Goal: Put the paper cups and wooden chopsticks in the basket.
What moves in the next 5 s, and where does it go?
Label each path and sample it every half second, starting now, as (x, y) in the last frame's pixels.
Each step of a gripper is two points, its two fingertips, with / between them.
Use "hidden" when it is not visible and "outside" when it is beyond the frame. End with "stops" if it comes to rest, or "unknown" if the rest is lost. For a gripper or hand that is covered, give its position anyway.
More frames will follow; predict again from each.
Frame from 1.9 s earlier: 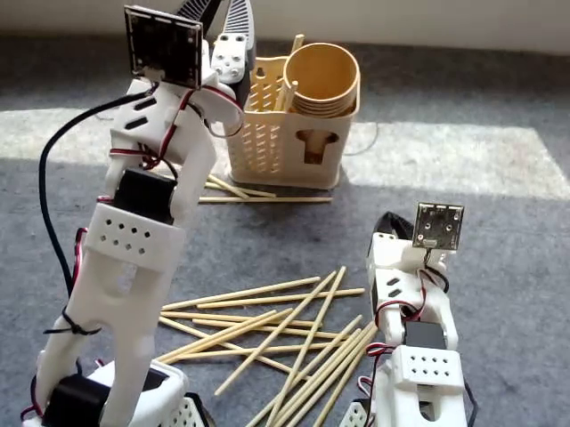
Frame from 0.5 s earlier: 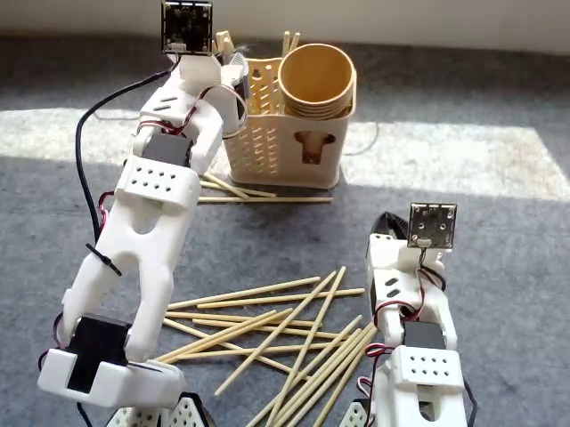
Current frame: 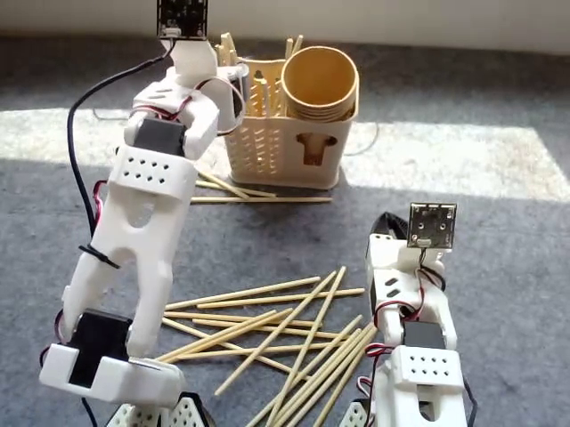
wooden chopstick: (252, 105) (256, 110) (259, 114) (259, 116) (260, 117) (263, 118) stops
left gripper: (207, 68)/(239, 69) (218, 82)/(253, 85) (226, 94)/(260, 99) (203, 133)/(233, 139) (182, 165)/(207, 172) (166, 181)/(189, 188) (139, 201)/(162, 206) (150, 216)/(173, 224) (171, 232)/(192, 244) (208, 253)/(225, 266) (245, 273)/(258, 288)

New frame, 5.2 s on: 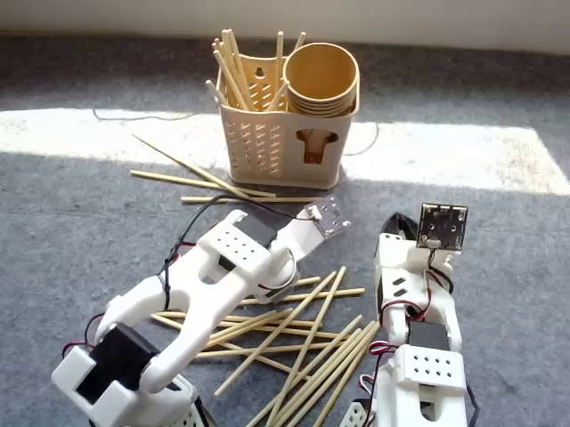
wooden chopstick: (237, 294) (235, 292) (227, 295) (223, 254) (220, 201) (219, 146) (217, 88) (222, 52) (232, 53) (238, 70) (246, 93)
left gripper: (259, 281)/(272, 297) (263, 277)/(269, 284) (258, 276)/(263, 281) (248, 223)/(255, 228) (238, 158)/(247, 162) (230, 96)/(240, 100) (222, 41)/(235, 42) (225, 5)/(237, 5) (235, 2)/(246, 2) (238, 6)/(250, 6) (240, 12)/(255, 13)

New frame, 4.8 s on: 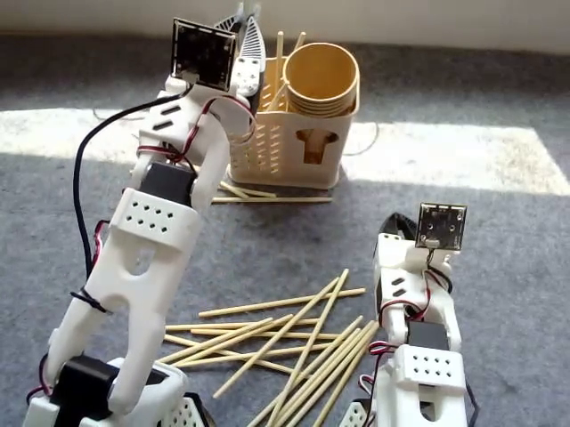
wooden chopstick: (243, 87) (251, 101) (256, 109) stops
left gripper: (240, 10)/(256, 11) (239, 15)/(254, 16) (230, 22)/(244, 24) (186, 62)/(200, 63) (109, 130)/(123, 130) (109, 193)/(122, 193) (127, 240)/(138, 240) stops
right gripper: (394, 214)/(400, 213) (394, 214)/(400, 213) (394, 214)/(400, 213) (394, 214)/(400, 213) (390, 217)/(396, 216) (372, 229)/(379, 228) (354, 238)/(363, 236) (339, 253)/(357, 250) (335, 274)/(361, 273) (327, 285)/(354, 281) (323, 288)/(349, 287)

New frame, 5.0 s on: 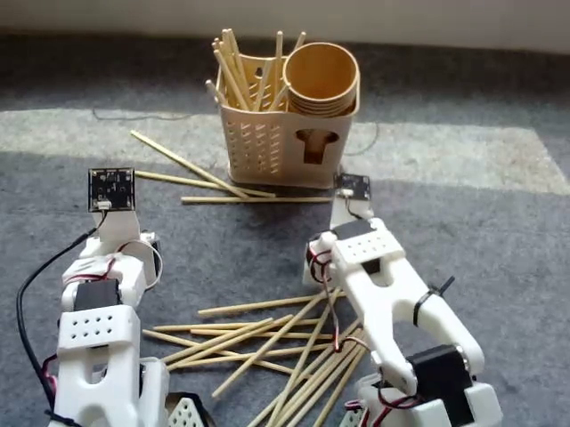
wooden chopstick: (275, 337) (285, 339) (294, 340) (304, 342) (299, 306) (293, 270) (284, 220) (283, 115) (281, 63) (284, 49) (281, 63)
wooden chopstick: (306, 350) (312, 346) (317, 342) (322, 339) stops
right gripper: (323, 288)/(349, 287) (323, 282)/(343, 282) (323, 276)/(337, 276) (322, 270)/(330, 270) (321, 229)/(329, 229) (320, 188)/(327, 188) (317, 138)/(325, 137) (328, 43)/(336, 43) (305, 5)/(316, 4) (303, 0)/(323, 0) (293, 8)/(305, 8)

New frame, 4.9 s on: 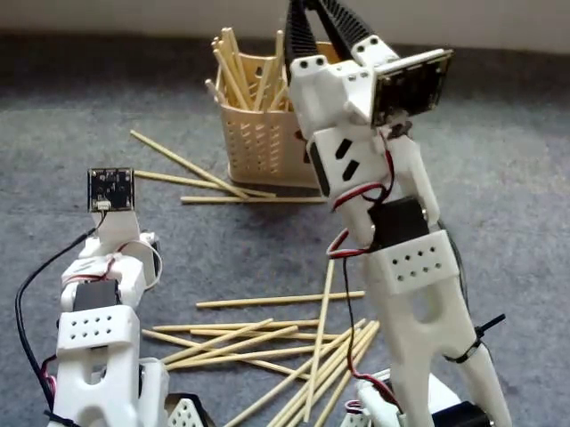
wooden chopstick: (282, 55) (276, 96) (281, 123) stops
wooden chopstick: (320, 335) (320, 335) (320, 335) (320, 335) (320, 335) (320, 335) (320, 335) (319, 335) (320, 340) (324, 342) (322, 320)
right gripper: (297, 0)/(311, 0) (277, 41)/(284, 38) (281, 44)/(321, 32) (297, 112)/(339, 103) (315, 218)/(354, 208) (321, 265)/(353, 260) (320, 272)/(349, 267) (319, 277)/(343, 274) (322, 280)/(332, 279) (324, 284)/(331, 283) (322, 262)/(330, 261)

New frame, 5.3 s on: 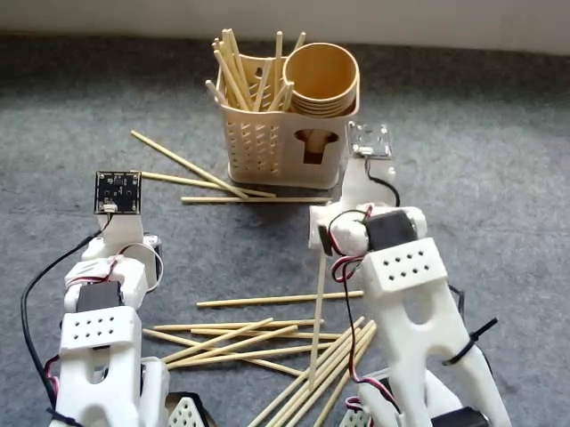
wooden chopstick: (319, 302) (299, 230) (282, 131) (278, 55) (281, 46) (278, 58) (268, 72) (258, 86) stops
left gripper: (131, 245)/(142, 245) (131, 245)/(142, 245) (131, 245)/(142, 245) (131, 245)/(142, 245) (131, 245)/(142, 245) (131, 245)/(142, 245) (131, 245)/(142, 245) (131, 245)/(142, 245) (117, 245)/(129, 244) (100, 246)/(111, 244) (100, 246)/(111, 244)
right gripper: (321, 246)/(329, 245) (304, 167)/(313, 166) (294, 64)/(305, 65) (297, 0)/(315, 1) (302, 0)/(326, 0) (301, 11)/(327, 9) (293, 31)/(323, 23) (285, 50)/(320, 37) (278, 108)/(315, 94) (271, 176)/(310, 161) (222, 299)/(246, 277)

